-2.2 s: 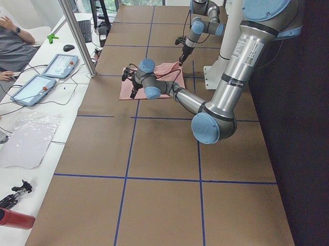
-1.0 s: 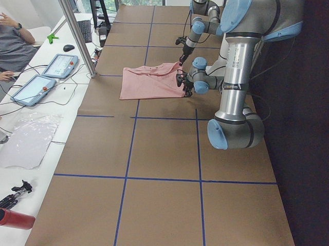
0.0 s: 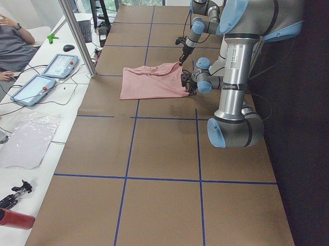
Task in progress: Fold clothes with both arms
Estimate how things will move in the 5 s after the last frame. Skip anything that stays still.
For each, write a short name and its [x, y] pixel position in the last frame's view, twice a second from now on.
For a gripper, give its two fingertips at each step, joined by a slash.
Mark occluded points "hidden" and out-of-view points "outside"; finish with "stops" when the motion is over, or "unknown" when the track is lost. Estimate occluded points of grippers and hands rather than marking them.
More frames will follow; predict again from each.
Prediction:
pink garment: [154, 82] [154, 82] [154, 82] [154, 81] [155, 81] [160, 79] [165, 77] stops
robot's left gripper: [190, 95]/[189, 92] [190, 94]/[189, 93] [188, 95]/[187, 92] [187, 94]/[187, 93] [186, 88]/[186, 88] [193, 67]/[193, 67] [187, 67]/[187, 67] [169, 74]/[169, 74] [147, 81]/[148, 79] [131, 89]/[134, 81] [135, 88]/[140, 79]
robot's right gripper: [180, 65]/[180, 65] [180, 65]/[180, 65] [180, 65]/[180, 65] [180, 65]/[180, 65] [180, 60]/[181, 60] [187, 44]/[188, 44] [186, 47]/[186, 47] [170, 54]/[170, 54] [151, 60]/[153, 59] [137, 60]/[141, 55] [138, 53]/[141, 47]

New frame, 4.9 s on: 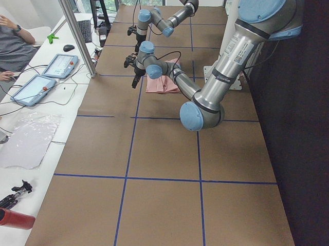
robot's left gripper: [134, 88]/[139, 79] [134, 93]/[142, 84] [118, 118]/[131, 110] [126, 156]/[137, 143] [132, 175]/[140, 158] [137, 182]/[143, 164] [140, 185]/[147, 166] stops
robot's right gripper: [137, 55]/[141, 48] [143, 37]/[144, 31] [151, 16]/[150, 10] [161, 10]/[161, 5] [164, 7]/[165, 2] [166, 5]/[167, 1] stops

